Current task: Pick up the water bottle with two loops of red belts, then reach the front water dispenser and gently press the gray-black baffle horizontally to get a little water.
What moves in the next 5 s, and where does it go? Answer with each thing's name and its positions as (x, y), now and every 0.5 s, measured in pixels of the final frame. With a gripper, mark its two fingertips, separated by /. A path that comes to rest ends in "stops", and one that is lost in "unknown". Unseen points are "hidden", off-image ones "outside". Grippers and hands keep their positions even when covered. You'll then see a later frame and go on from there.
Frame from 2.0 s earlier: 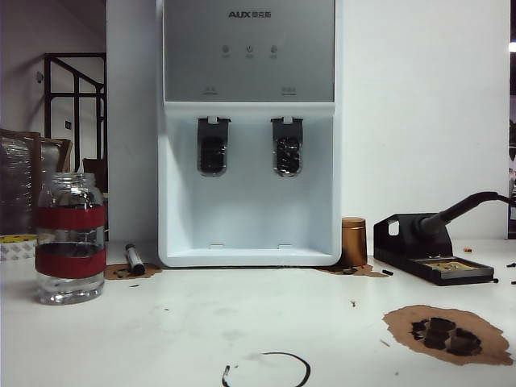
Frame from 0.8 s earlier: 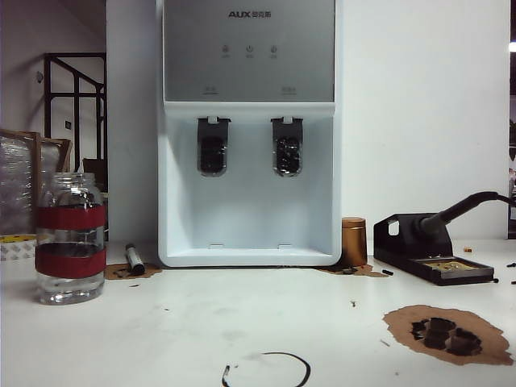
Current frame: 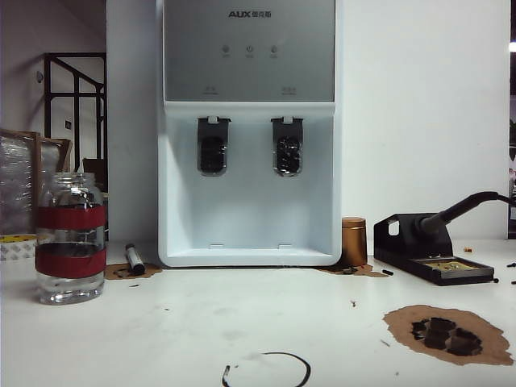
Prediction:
clear water bottle with two red bands: (71, 238) (71, 238) (71, 238) (71, 238) (71, 238) (71, 238) (71, 238) (71, 238) (71, 238) (67, 237) (51, 235)
robot's right gripper: outside outside outside (178, 93)/(238, 139) (110, 156)/(188, 182) (73, 240)/(155, 240) (40, 215)/(123, 224) (18, 249)/(101, 252) (41, 247)/(118, 250) (24, 219)/(98, 227) (15, 226)/(78, 231)

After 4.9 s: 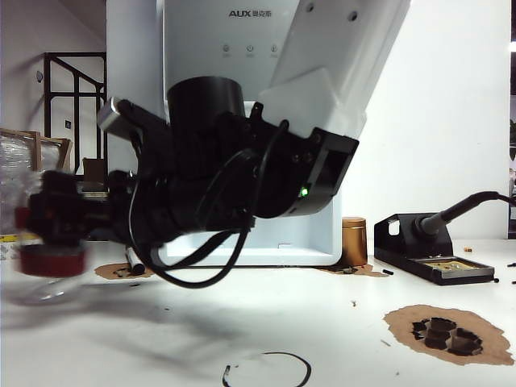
clear water bottle with two red bands: (52, 235) (51, 233) (50, 233) (49, 233) (49, 233) (46, 233) (34, 231) (31, 231) (41, 230) (67, 229) (90, 220)
robot's right gripper: (23, 225)/(84, 229) (16, 241)/(93, 243) (13, 221)/(88, 226) (9, 228)/(83, 233) (1, 229)/(74, 233) outside/(68, 239) outside/(52, 239) outside/(50, 237) outside/(51, 236) (19, 238)/(71, 237) (60, 224)/(110, 224)

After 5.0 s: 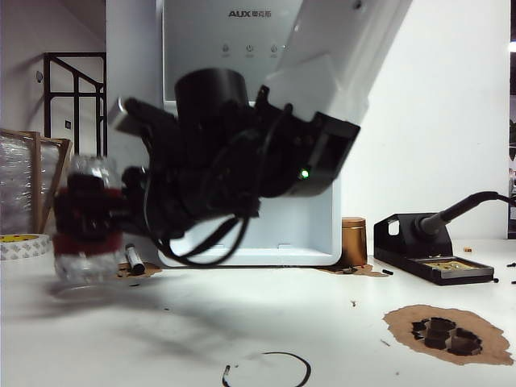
clear water bottle with two red bands: (89, 220) (135, 218) (177, 215) (216, 199) (208, 200) (217, 199) (220, 197) (211, 188) (192, 169) (163, 173) (142, 183)
robot's right gripper: (59, 222)/(109, 222) (114, 220)/(162, 216) (154, 212)/(200, 207) (197, 207)/(240, 202) (190, 199)/(231, 198) (204, 202)/(242, 200) (201, 202)/(238, 201) (193, 199)/(231, 198) (200, 191)/(240, 190) (146, 179)/(191, 179) (109, 188)/(164, 193)

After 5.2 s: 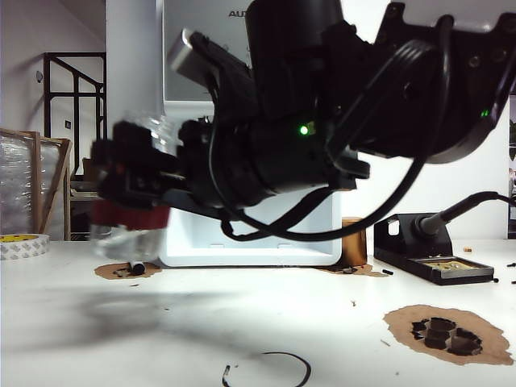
clear water bottle with two red bands: (135, 188) (88, 193) (79, 254) (74, 255) (74, 255) (68, 260) stops
robot's right gripper: (104, 187)/(160, 196) (50, 197)/(113, 203) (38, 265)/(104, 257) (33, 270)/(99, 261) (31, 271)/(98, 261) (19, 309)/(106, 293) (103, 231)/(164, 228) (224, 115)/(227, 115) (315, 40)/(317, 40) outside outside

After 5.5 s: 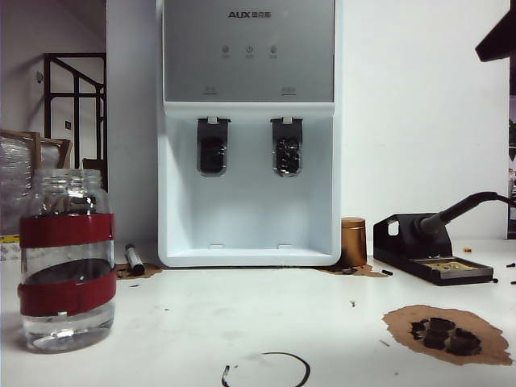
robot's right gripper: (481, 51)/(482, 51) outside outside outside outside outside outside outside outside outside outside

